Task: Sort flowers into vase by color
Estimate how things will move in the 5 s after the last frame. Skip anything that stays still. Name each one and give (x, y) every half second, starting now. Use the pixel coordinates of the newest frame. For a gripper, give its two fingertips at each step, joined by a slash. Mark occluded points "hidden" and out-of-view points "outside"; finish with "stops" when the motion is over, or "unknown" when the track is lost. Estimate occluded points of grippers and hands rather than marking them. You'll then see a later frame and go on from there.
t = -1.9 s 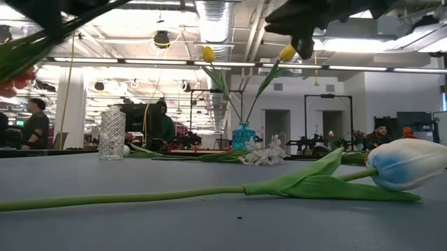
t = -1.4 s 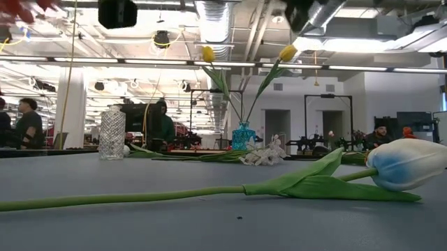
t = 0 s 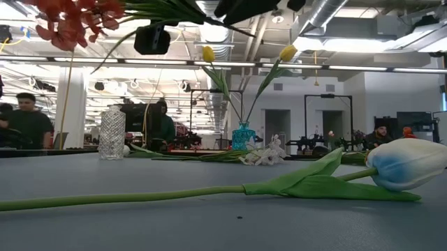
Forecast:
red-orange flower sprig: (115, 17) (108, 17) (105, 17) hidden hidden hidden hidden hidden hidden hidden hidden
robot's left gripper: (202, 18)/(202, 18) (202, 18)/(202, 17) (201, 20)/(203, 14) (212, 15)/outside (211, 23)/(213, 10) outside outside outside outside outside outside
robot's right gripper: (228, 24)/(220, 16) (228, 27)/(222, 23) (231, 29)/(230, 29) (256, 33)/(254, 33) outside outside outside outside outside outside outside

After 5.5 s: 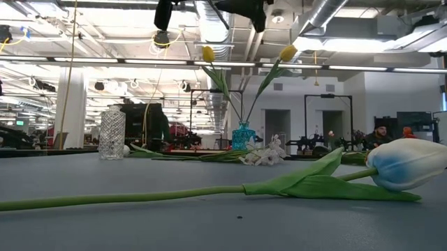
red-orange flower sprig: (212, 3) (207, 3) (199, 7) (198, 7) (203, 10) (224, 20) (246, 30) (247, 49) (242, 65) (241, 68) (237, 73)
robot's left gripper: outside (215, 0)/(215, 0) (210, 10)/(210, 10) (210, 11)/(210, 11) (202, 7)/outside outside (178, 15)/outside (184, 28)/(190, 5) (184, 29)/(192, 9) stops
robot's right gripper: outside/(216, 6) outside/(203, 20) (195, 5)/(201, 21) (196, 10)/(199, 18) (203, 20)/(203, 21) (233, 27)/(234, 28) (254, 28)/(254, 29) (237, 70)/(238, 71) (239, 87)/(239, 87) (239, 90)/(240, 90) (234, 98)/(234, 98)

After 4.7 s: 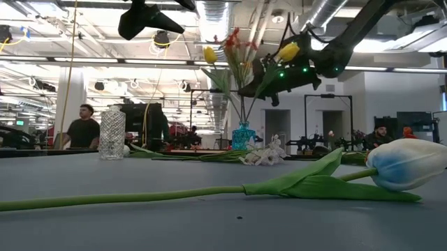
red-orange flower sprig: (240, 68) (235, 75) (236, 82) (237, 86) (237, 86) (237, 86) (236, 86) (235, 84) (237, 78) (236, 79) (236, 82)
yellow tulip: (270, 78) (272, 80) (285, 84) (290, 84) (289, 82) (289, 82) (289, 82) (290, 82) (300, 84) (305, 78) (304, 77)
robot's right gripper: (237, 93)/(238, 94) (234, 98)/(235, 100) (247, 93)/(252, 100) (254, 72)/(260, 79) (274, 53)/(282, 60) (249, 70)/(258, 79) (233, 82)/(242, 90) (237, 86)/(237, 86) (239, 86)/(240, 87) (242, 88)/(244, 89) (250, 67)/(258, 75)

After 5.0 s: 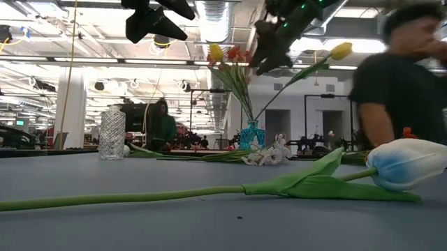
red-orange flower sprig: (377, 150) (377, 150) (377, 150) (377, 150) (377, 150) (377, 150) (377, 150) (377, 150) (377, 150) (374, 145) (367, 134)
yellow tulip: (304, 77) (304, 77) (298, 76) (291, 76) (282, 75) (274, 74) stops
robot's left gripper: (186, 37)/(193, 19) (188, 38)/(193, 20) (191, 42)/(194, 25) (190, 40)/(193, 22) (191, 40)/(194, 21) (191, 40)/(194, 21) (191, 40)/(195, 22) (190, 41)/(194, 23) (191, 39)/(197, 19) (191, 40)/(199, 19) (196, 33)/(204, 11)
robot's right gripper: (250, 67)/(258, 75) (280, 11)/(283, 28) (351, 4)/(350, 18) (347, 67)/(349, 71) (294, 60)/(297, 64) (276, 77)/(279, 80) (295, 50)/(298, 56) (332, 94)/(340, 99) (324, 143)/(334, 144) (332, 167)/(339, 167) (324, 129)/(325, 129)

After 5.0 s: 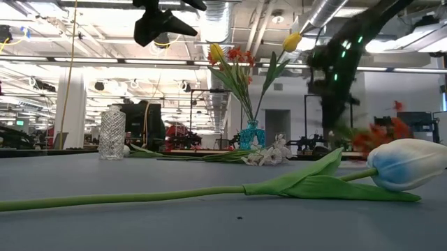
red-orange flower sprig: (367, 134) (321, 42) (275, 3) (252, 3) (229, 2) (226, 1) hidden hidden hidden hidden hidden
robot's left gripper: (196, 33)/(204, 11) (200, 21)/outside outside outside outside outside outside outside outside outside outside
robot's right gripper: (324, 129)/(325, 129) (303, 14)/(303, 14) outside outside outside outside outside outside outside outside outside

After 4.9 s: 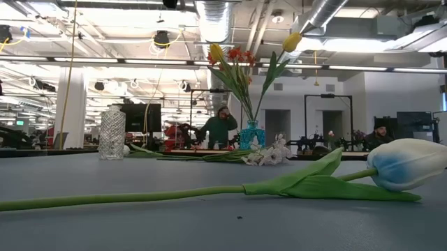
red-orange flower sprig: (237, 82) (237, 82) (237, 82) (235, 84) (233, 87) (231, 89) (242, 84) (243, 82) (242, 82) (253, 87) (257, 89)
red-orange flower sprig: hidden (207, 3) hidden hidden hidden (264, 43) (272, 27) (275, 29) (271, 43) stops
yellow tulip: (230, 83) (230, 83) (230, 83) (228, 84) (225, 87) (223, 89) (233, 79) (233, 79) (233, 82) (242, 88) (245, 90)
yellow tulip: (274, 73) (274, 73) (274, 73) (272, 74) (268, 76) (264, 77) (277, 59) (279, 60) (272, 77) stops
robot's left gripper: outside outside outside outside (195, 1)/outside (195, 1)/outside (193, 3)/outside (194, 3)/outside outside stops
robot's right gripper: outside outside outside outside (263, 43)/(263, 43) (253, 65)/(253, 66) (266, 39)/(266, 39) (271, 44)/(271, 45) (263, 70)/(263, 70) (263, 66)/(264, 67) (261, 59)/(262, 60)

